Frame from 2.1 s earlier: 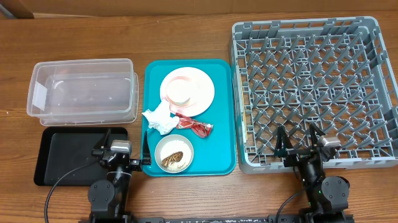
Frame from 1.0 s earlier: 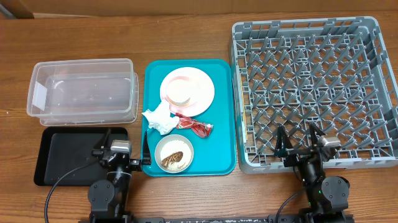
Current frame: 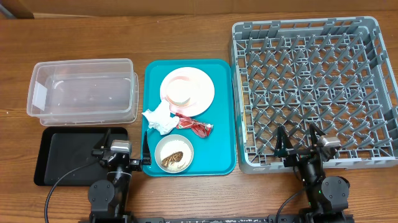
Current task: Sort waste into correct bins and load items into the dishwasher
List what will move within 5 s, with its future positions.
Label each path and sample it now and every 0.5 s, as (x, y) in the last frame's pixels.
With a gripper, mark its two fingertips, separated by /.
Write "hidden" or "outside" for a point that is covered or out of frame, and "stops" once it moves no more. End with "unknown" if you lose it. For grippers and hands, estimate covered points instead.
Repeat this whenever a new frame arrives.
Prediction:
robot's left gripper: (111, 129)/(145, 132) (95, 127)/(133, 128) (61, 106)/(105, 95) (118, 56)/(150, 42) (141, 97)/(173, 85) (158, 117)/(192, 103) (136, 117)/(170, 95) (109, 128)/(145, 106) (79, 156)/(108, 130) (140, 128)/(146, 124) (139, 134)/(168, 125)

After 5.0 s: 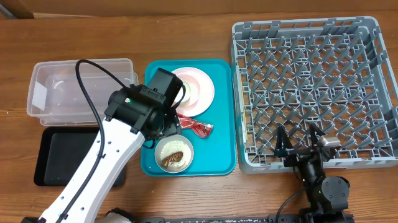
robot's left gripper: (139, 134)/(168, 125) (144, 133)/(173, 121) (150, 130)/(174, 119) (150, 132)/(173, 121) (152, 130)/(170, 118) (156, 128)/(170, 120) (161, 126)/(164, 125) (155, 94)/(155, 94) (92, 80)/(92, 80) (74, 90)/(75, 90) (66, 98)/(87, 83)

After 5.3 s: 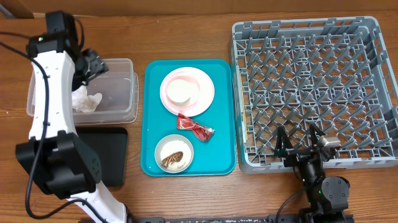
red wrapper: (195, 127) (195, 127) (195, 127) (195, 127) (195, 127) (195, 127) (195, 128) (195, 129) (196, 132) (186, 129) (146, 109)
robot's left gripper: (85, 82)/(104, 70) (171, 79)/(188, 75) (214, 111)/(229, 113) (204, 123)/(223, 129) (202, 129)/(219, 129) (202, 126)/(214, 124) (196, 132)/(207, 130) (199, 132)/(205, 131) (200, 135)/(200, 135) (193, 136)/(193, 136) (180, 97)/(181, 97)

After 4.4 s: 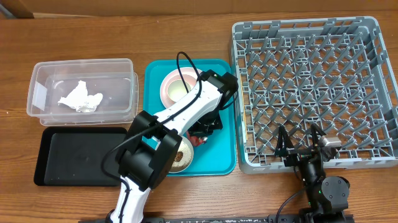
red wrapper: (194, 133) (154, 113) (114, 93) (107, 91) (107, 94) (108, 95) hidden hidden (108, 95) stops
robot's left gripper: (197, 136)/(197, 136) (187, 105)/(187, 105) (121, 87)/(121, 87) (97, 82)/(104, 75) (117, 85)/(130, 76) (172, 96)/(186, 94) (172, 93)/(187, 91) (151, 143)/(169, 142) (156, 145)/(170, 144) (156, 148)/(169, 147) (159, 148)/(164, 148)

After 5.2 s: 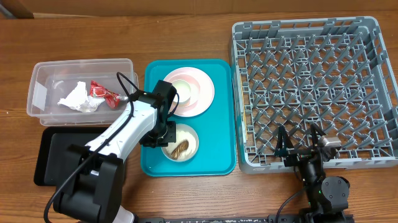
grey bowl with rice and food scraps: (180, 142) (171, 137) (164, 133) stops
robot's left gripper: (161, 145)/(162, 145) (153, 141)/(154, 141) (134, 132)/(146, 129) (160, 113)/(168, 112) (181, 126)/(191, 126) (177, 128)/(188, 128) (177, 130)/(187, 131) stops

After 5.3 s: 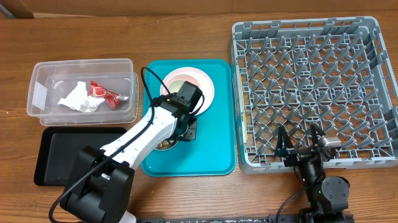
grey bowl with rice and food scraps: (162, 132) (162, 132) (163, 132) (165, 132) (166, 129) (149, 126) (115, 135) (86, 143) (73, 145) (85, 145) (94, 142)
robot's left gripper: (178, 134)/(184, 135) (179, 134)/(183, 134) (181, 134)/(181, 134) (184, 133)/(184, 133) (186, 129)/(186, 129) (167, 121)/(168, 121) (129, 126)/(129, 126) (100, 133)/(100, 132) (79, 131)/(79, 131) (95, 134)/(95, 134) (93, 135)/(93, 135)

